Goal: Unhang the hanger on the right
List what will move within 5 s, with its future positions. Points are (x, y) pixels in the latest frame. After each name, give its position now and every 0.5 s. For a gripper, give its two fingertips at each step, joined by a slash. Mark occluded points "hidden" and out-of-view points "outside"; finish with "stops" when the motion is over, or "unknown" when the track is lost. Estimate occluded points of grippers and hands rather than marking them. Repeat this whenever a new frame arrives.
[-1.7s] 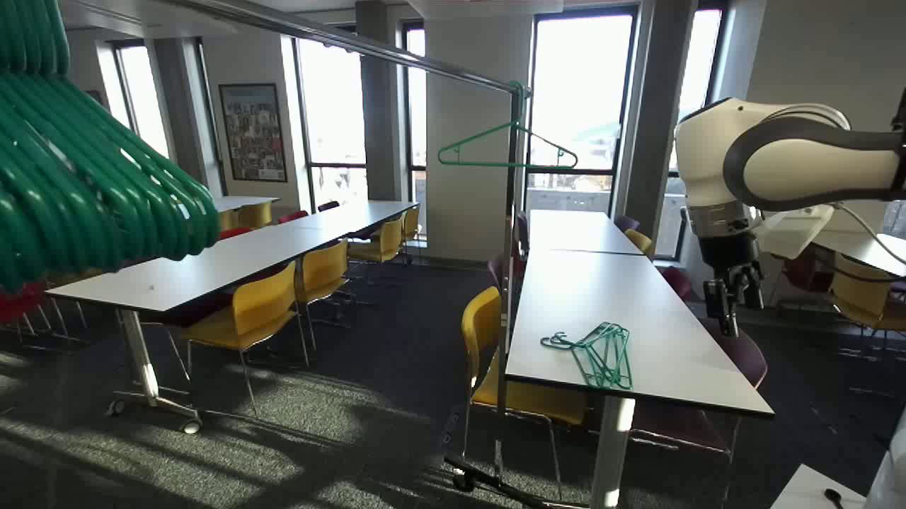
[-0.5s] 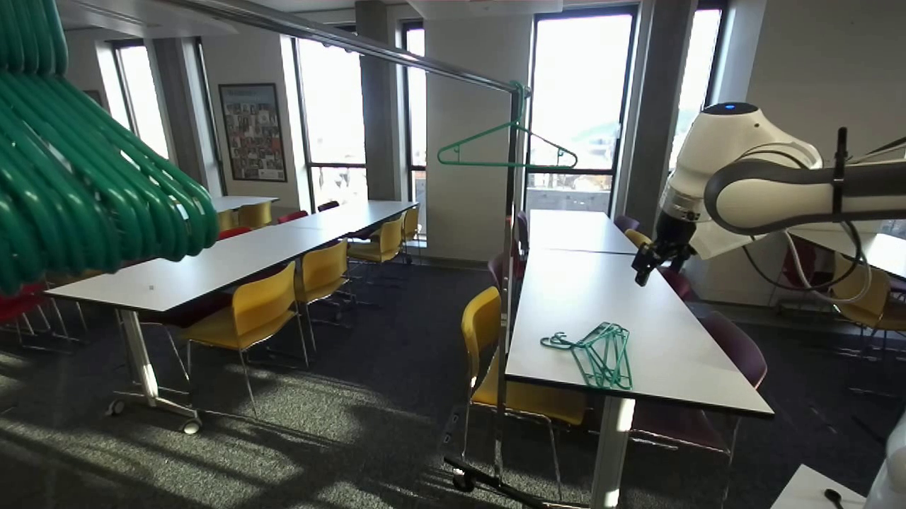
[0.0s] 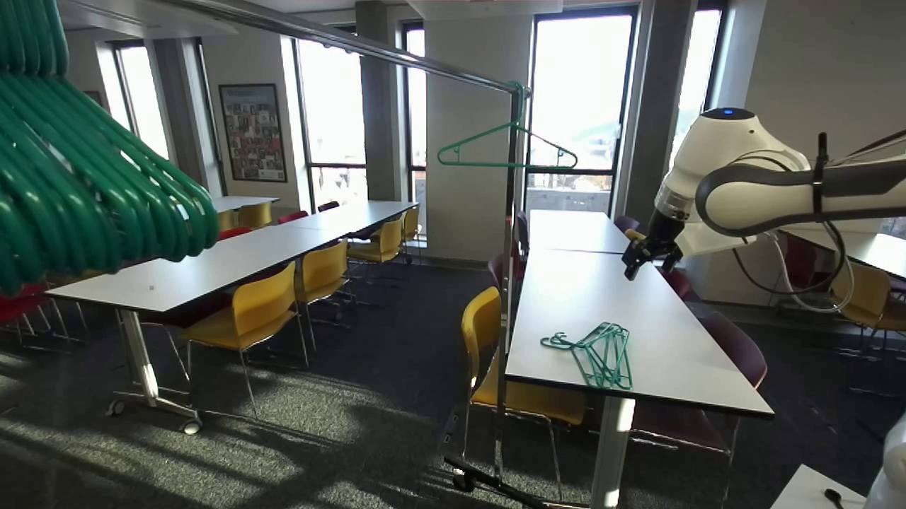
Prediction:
gripper: (663, 270)/(629, 277) (663, 269)/(630, 277) (637, 236)/(608, 245) (623, 203)/(597, 210) (621, 201)/(596, 208) (630, 193)/(604, 201) (645, 162)/(620, 179) (626, 148)/(607, 173) (613, 132)/(597, 160) (615, 128)/(599, 157) (614, 117)/(603, 149)

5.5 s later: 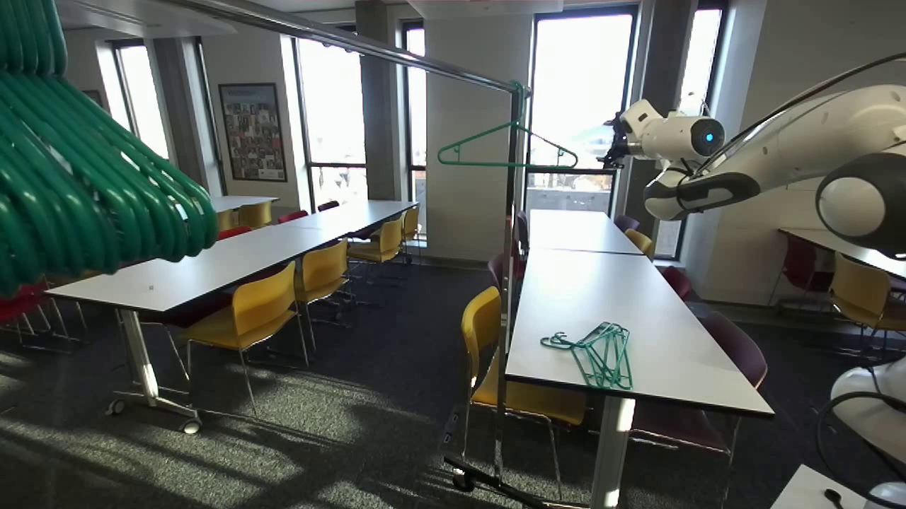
green plastic hanger: (510, 141) (510, 141) (510, 141) (510, 141) (510, 141) (510, 141) (510, 141) (508, 141) (507, 140) (498, 126) (505, 121)
gripper: (603, 125)/(597, 157) (588, 128)/(584, 160) (581, 128)/(577, 159) (576, 128)/(571, 158) (571, 130)/(566, 160) (568, 132)/(563, 160) (567, 137)/(563, 156) (566, 143)/(564, 151) (562, 145)/(561, 148) (555, 148)/(553, 151) (563, 136)/(561, 139)

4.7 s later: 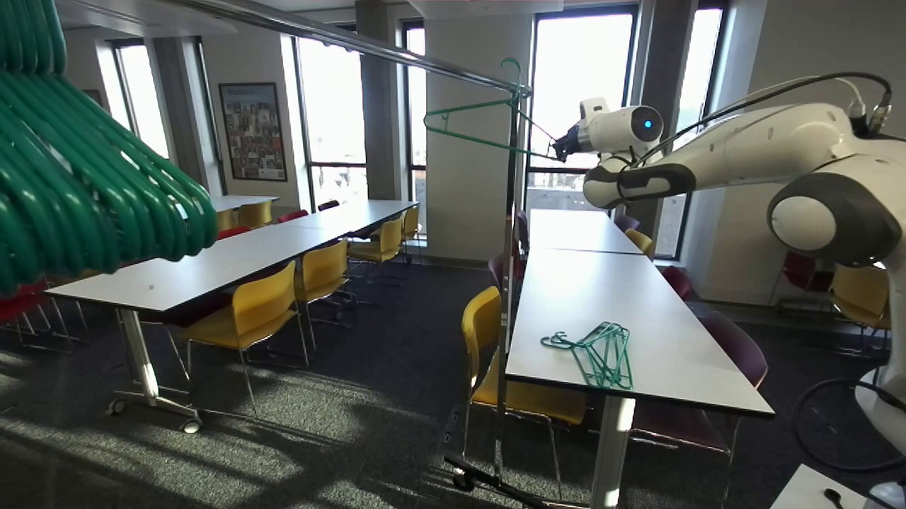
green plastic hanger: (495, 120) (509, 121) (531, 142) (560, 185) (581, 233) (596, 265) (600, 270) (575, 276) (560, 279) (563, 276) (566, 273)
gripper: (555, 143)/(554, 146) (568, 141)/(566, 144) (590, 161)/(588, 164) (619, 187)/(617, 190) (640, 241)/(640, 244) (654, 252)/(654, 255) (656, 252)/(657, 255) (641, 263)/(642, 266) (610, 277)/(611, 280) (623, 294)/(623, 296) (627, 284)/(626, 286)

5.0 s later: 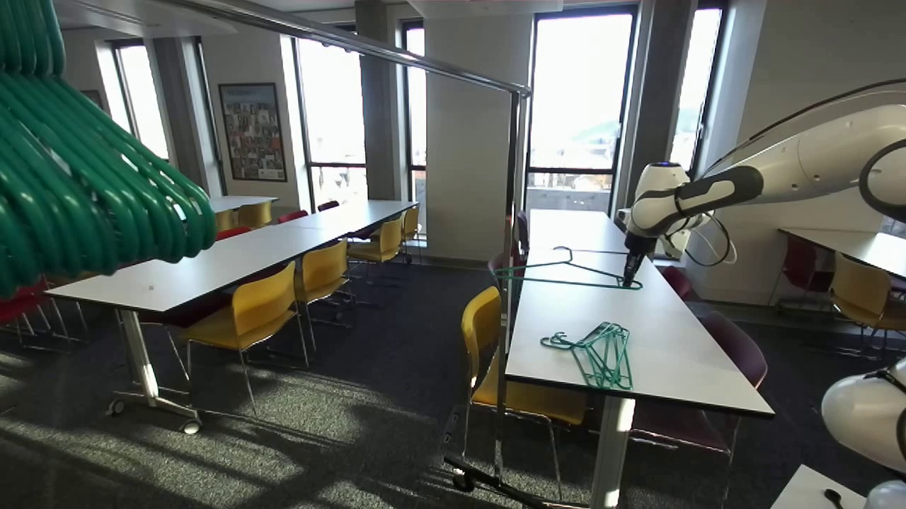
green plastic hanger: (566, 273) (568, 268) (569, 272) (594, 318) (631, 321) (627, 290) (610, 272) (583, 265) (578, 273) (579, 289) (585, 301)
gripper: (627, 284)/(626, 286) (636, 285)/(634, 286) (618, 286)/(616, 287) (655, 295)/(654, 297) (691, 297)/(690, 299) (676, 278)/(674, 280) (647, 269)/(644, 270) (610, 274)/(607, 274) (610, 282)/(607, 282) (612, 300)/(609, 300) (620, 307)/(617, 307)

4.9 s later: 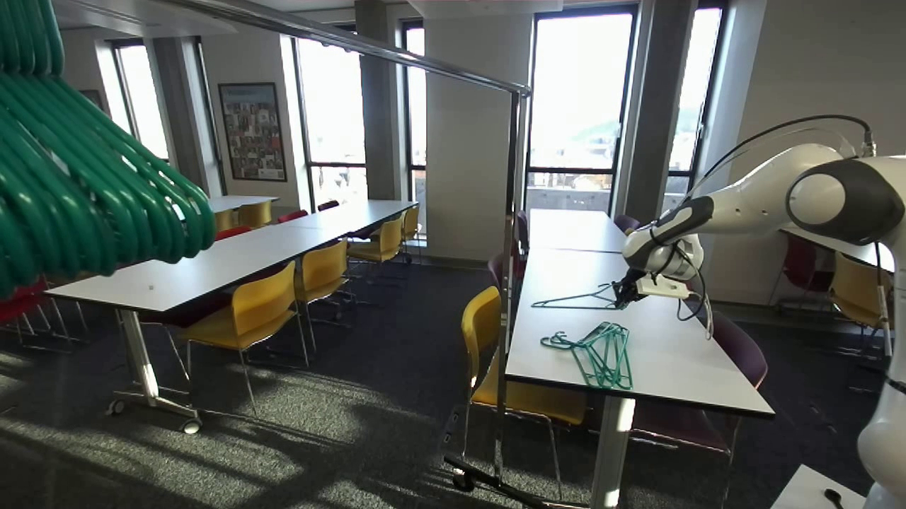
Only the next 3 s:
green plastic hanger: (585, 300) (589, 309) (592, 324) (591, 333) stops
gripper: (620, 307)/(617, 307) (618, 306)/(614, 306) (626, 338)/(622, 337) (628, 361)/(620, 360) (639, 338)/(616, 340) (642, 317)/(620, 322) (641, 323)/(628, 335)

